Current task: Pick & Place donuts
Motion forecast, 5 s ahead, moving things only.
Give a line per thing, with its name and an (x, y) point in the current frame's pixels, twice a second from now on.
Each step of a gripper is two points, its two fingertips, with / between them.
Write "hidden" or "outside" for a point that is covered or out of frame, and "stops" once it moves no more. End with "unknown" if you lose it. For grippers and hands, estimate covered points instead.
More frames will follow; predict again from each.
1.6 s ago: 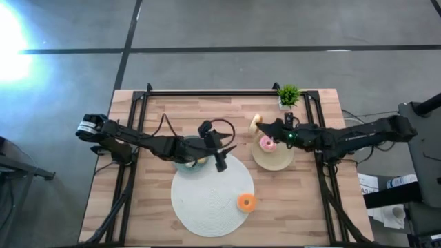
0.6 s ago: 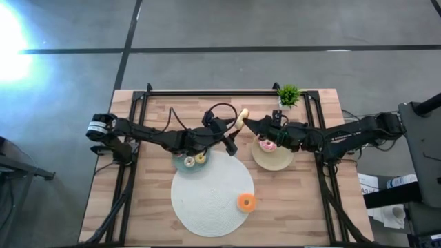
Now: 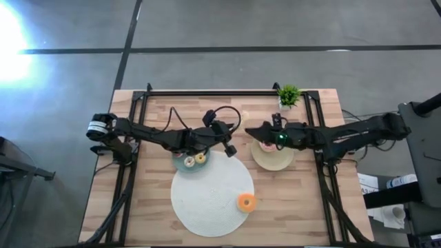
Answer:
chocolate-topped donut: (242, 119) (252, 135) (262, 150) (265, 155) stops
purple-frosted donut with orange underside: (247, 203) (247, 203) (247, 203) (247, 203) (247, 203) (247, 203) (247, 202) (246, 202) (248, 195) (252, 185) (256, 174)
robot's left gripper: (237, 123)/(237, 123) (243, 142)/(243, 142) (257, 150)/(257, 151) (258, 152)/(257, 154) (259, 148)/(255, 154) (244, 151)/(243, 158) (218, 143)/(218, 152) (204, 140)/(206, 149) stops
robot's right gripper: (245, 129)/(246, 131) (274, 125)/(276, 127) (280, 119)/(281, 121) (283, 116)/(285, 118) (280, 119)/(282, 121) (278, 147)/(281, 146) (269, 176)/(271, 171) (259, 201)/(258, 193) (249, 213)/(247, 205) (249, 215)/(248, 208) (252, 191)/(252, 191)

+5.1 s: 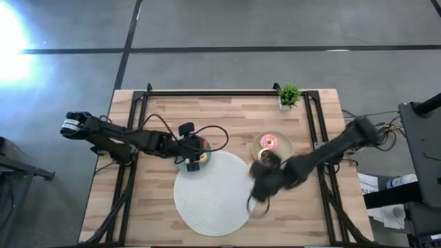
purple-frosted donut with orange underside: (256, 172) (260, 126) (259, 118) (256, 119) (254, 121) (252, 130) (252, 138) (253, 139) (253, 140) (253, 141) (257, 138)
robot's left gripper: (205, 141)/(206, 150) (226, 129)/(230, 138) (245, 124)/(250, 132) (250, 122)/(255, 130) (251, 124)/(251, 124) (245, 133)/(245, 134) (249, 141)/(249, 141) (247, 137)/(247, 137) (248, 139)/(248, 139) (248, 140)/(247, 140) (246, 134)/(246, 140)
robot's right gripper: (254, 177)/(254, 177) (261, 121)/(261, 121) (256, 121)/(256, 121) (256, 121)/(256, 121) (257, 124)/(257, 124) (273, 146)/(276, 145) (267, 136)/(270, 139) (259, 141)/(262, 143) (258, 140)/(261, 142) (255, 141)/(258, 142) (260, 139)/(260, 139)

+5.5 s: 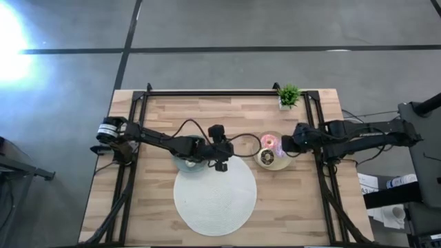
robot's left gripper: (231, 140)/(232, 148) (229, 137)/(231, 145) (227, 133)/(229, 141) (225, 133)/(227, 141) (222, 129)/(224, 137) (219, 126)/(222, 134) (217, 127)/(220, 135) (216, 126)/(219, 134) (203, 128)/(206, 136) (185, 136)/(188, 142) (182, 137)/(183, 143)
robot's right gripper: (287, 149)/(288, 149) (286, 153)/(286, 153) (279, 152)/(283, 153) (279, 154)/(285, 154) (281, 155)/(287, 155) (281, 154)/(288, 152) (282, 155)/(287, 152) (286, 149)/(292, 146) (280, 131)/(286, 128) (280, 129)/(286, 125) (273, 142)/(276, 137)

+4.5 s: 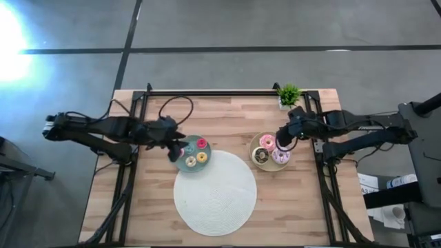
robot's left gripper: (185, 136)/(188, 142) (182, 137)/(183, 143) (175, 134)/(176, 140) (179, 143)/(179, 149) (176, 144)/(175, 150) (174, 148)/(172, 153) (176, 150)/(174, 155) (175, 149)/(173, 154) (175, 149)/(173, 154) (175, 149)/(173, 154) (175, 144)/(174, 149)
robot's right gripper: (280, 129)/(286, 125) (273, 142)/(276, 137) (291, 134)/(291, 130) (286, 145)/(283, 139) (281, 146)/(279, 140) stops

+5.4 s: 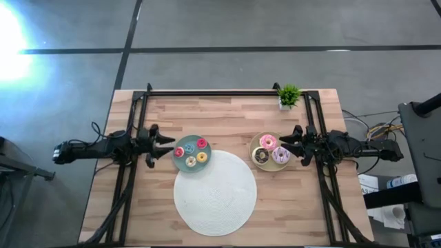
robot's right gripper: (280, 145)/(279, 139) (280, 145)/(279, 139) (280, 145)/(279, 139) (280, 145)/(279, 139) (279, 148)/(278, 142) (279, 150)/(279, 142) stops

